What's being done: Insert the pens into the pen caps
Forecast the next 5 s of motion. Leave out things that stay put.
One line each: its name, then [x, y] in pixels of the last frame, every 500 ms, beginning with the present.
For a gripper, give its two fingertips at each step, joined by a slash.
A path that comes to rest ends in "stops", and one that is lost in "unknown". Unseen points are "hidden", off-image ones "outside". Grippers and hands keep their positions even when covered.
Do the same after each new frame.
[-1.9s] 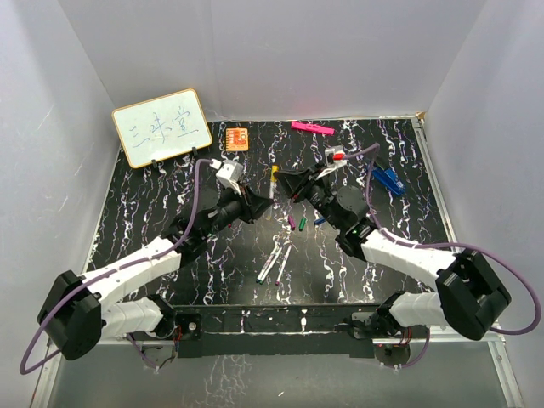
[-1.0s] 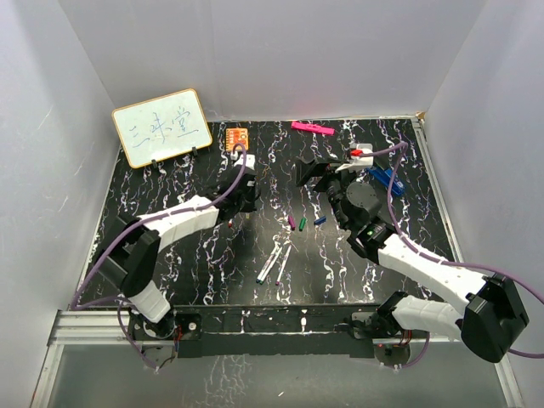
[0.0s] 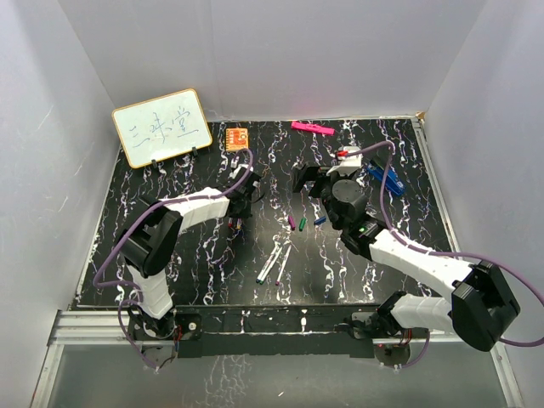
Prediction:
white pen with blue tip: [268, 263] [268, 263] [268, 263] [268, 263] [268, 263] [267, 262] [266, 261] [264, 259] [264, 259] [264, 258] [260, 253]
robot's left gripper: [237, 213]/[241, 213] [238, 207]/[248, 207] [244, 217]/[253, 219] [254, 247]/[263, 252] [258, 259]/[267, 264] [257, 262]/[266, 268] [255, 262]/[263, 266] [255, 259]/[262, 264] [259, 261]/[265, 266] [261, 264]/[263, 266] [259, 262]/[261, 263]
robot's right gripper: [295, 167]/[326, 167] [296, 168]/[327, 169] [304, 167]/[335, 171] [308, 167]/[338, 173] [309, 166]/[339, 172] [309, 167]/[340, 173] [309, 167]/[339, 174] [309, 168]/[339, 174] [311, 169]/[341, 176] [315, 169]/[345, 177] [324, 178]/[352, 187]

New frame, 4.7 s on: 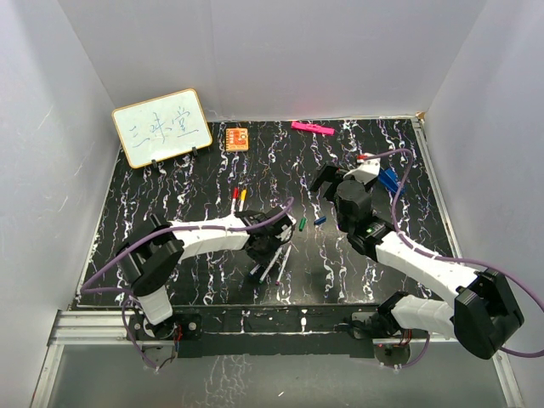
white pen with blue tip: [264, 258] [256, 249] [249, 237] hidden hidden hidden hidden hidden [250, 225] [274, 220] [287, 215]
blue pen cap: [320, 221] [320, 221] [320, 221] hidden hidden hidden hidden hidden hidden [300, 173] [300, 177]
robot's left gripper: [261, 264]/[263, 265] [252, 260]/[254, 262] [245, 240]/[247, 241] [238, 233]/[240, 234] [238, 234]/[240, 234] [237, 234]/[239, 235] [237, 234]/[239, 235] [236, 233]/[239, 234] [248, 228]/[250, 229] [275, 227]/[277, 228] [288, 217]/[290, 218]
robot's right gripper: [318, 170]/[347, 178] [324, 187]/[351, 197] [319, 212]/[343, 220] [316, 218]/[332, 223] [311, 218]/[326, 224] [312, 215]/[323, 218] [318, 216]/[321, 216] [318, 214]/[320, 215] [313, 173]/[316, 174] [302, 175]/[305, 175] [299, 173]/[300, 173]

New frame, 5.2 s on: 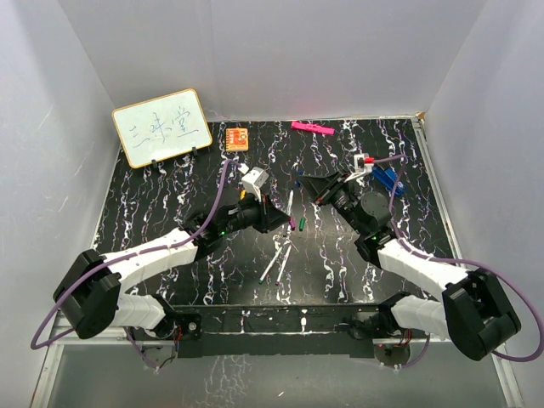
white pen with blue tip: [288, 213] [288, 212] [288, 212] [288, 212] [288, 211] [287, 211] [286, 210] [280, 208] [276, 208] [274, 206] [271, 205]
blue pen cap: [299, 178] [298, 176] [295, 177] [293, 178] [292, 180] [290, 184] [285, 187] [278, 186] [276, 187] [272, 185] [270, 185]
robot's left gripper: [289, 217]/[290, 217] [289, 216]/[291, 217] [289, 216]/[291, 217] [289, 216]/[291, 217] [289, 214]/[291, 215] [288, 212]/[290, 212] [286, 210]/[288, 211] [279, 208]/[281, 209] [276, 208]/[278, 209] [273, 205]/[275, 206] [270, 204]/[272, 204]
robot's right gripper: [299, 175]/[301, 175] [298, 172]/[299, 172] [295, 174]/[297, 174] [294, 175]/[296, 174] [294, 178]/[295, 177] [291, 181]/[292, 180] [284, 185]/[285, 185] [277, 184]/[279, 184] [275, 186]/[277, 186] [271, 186]/[273, 185] [269, 186]/[271, 185]

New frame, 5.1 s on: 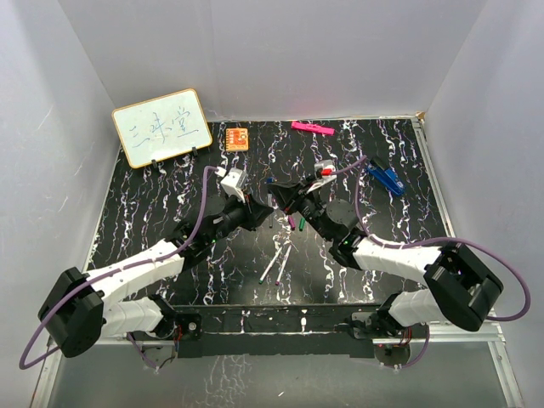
white pen with blue tip: [270, 205] [261, 201] [256, 208] [257, 205] [255, 208] [254, 210] [253, 210] [252, 210] hidden [252, 210] [252, 210]
blue pen cap: [269, 184] [264, 178] [259, 187] [260, 186] hidden hidden hidden hidden hidden [258, 196] [258, 196]
robot's left gripper: [269, 204]/[271, 205] [260, 200]/[262, 201] [255, 210]/[257, 210] [258, 207]/[260, 207] [252, 211]/[255, 211] [249, 212]/[252, 212] [248, 213]/[252, 213] [248, 208]/[254, 208] [263, 220]/[270, 223] [274, 250]/[285, 259] [267, 257]/[279, 266]
robot's right gripper: [269, 186]/[271, 185] [265, 174]/[269, 173] [293, 152]/[327, 149] [299, 160]/[334, 161] [296, 167]/[331, 168] [296, 167]/[330, 168] [295, 169]/[329, 170] [297, 170]/[331, 172] [309, 172]/[342, 179] [327, 170]/[358, 181] [331, 169]/[362, 181]

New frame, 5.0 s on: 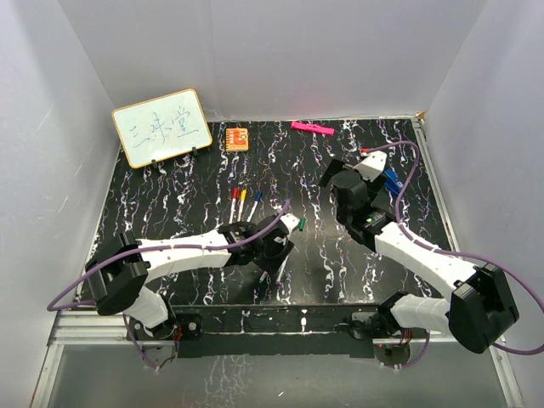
white pen with green tip: [270, 265] [270, 265] [270, 265] [270, 264] [267, 260] [260, 250] [254, 240] stops
magenta pen cap: hidden [292, 223] [292, 223] hidden hidden hidden [292, 223] hidden hidden [285, 224] [278, 224]
robot's left gripper: [267, 258]/[279, 267] [260, 261]/[271, 270] [261, 261]/[272, 270] [266, 264]/[273, 270] [268, 267]/[270, 269] [260, 259]/[262, 261] [253, 235]/[256, 236] [248, 236]/[251, 238] [250, 240]/[253, 241] stops
robot's right gripper: [331, 169]/[361, 181] [328, 170]/[358, 181] [326, 172]/[356, 183] [327, 172]/[357, 183] [330, 169]/[360, 182] [330, 179]/[360, 190] [317, 214]/[342, 219] [305, 220]/[323, 222] [297, 221]/[310, 221] stops

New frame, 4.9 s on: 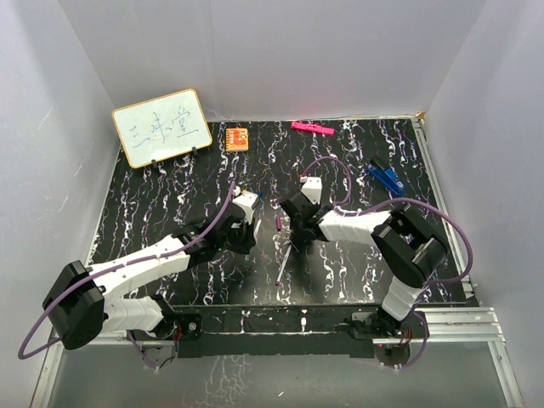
white pen with green tip: [253, 238] [253, 237] [258, 232] [278, 224] [289, 220] stops
robot's left gripper: [252, 241]/[255, 242] [250, 240]/[253, 241] [255, 233]/[258, 234] [280, 226]/[283, 227] [289, 222]/[291, 224] [289, 218]/[291, 219] stops
robot's right gripper: [298, 220]/[307, 221] [300, 221]/[302, 221] [302, 204]/[304, 204] [297, 183]/[299, 183] [289, 177]/[291, 177] [290, 178]/[292, 178] [292, 177]/[293, 177] [292, 178]/[294, 178] stops

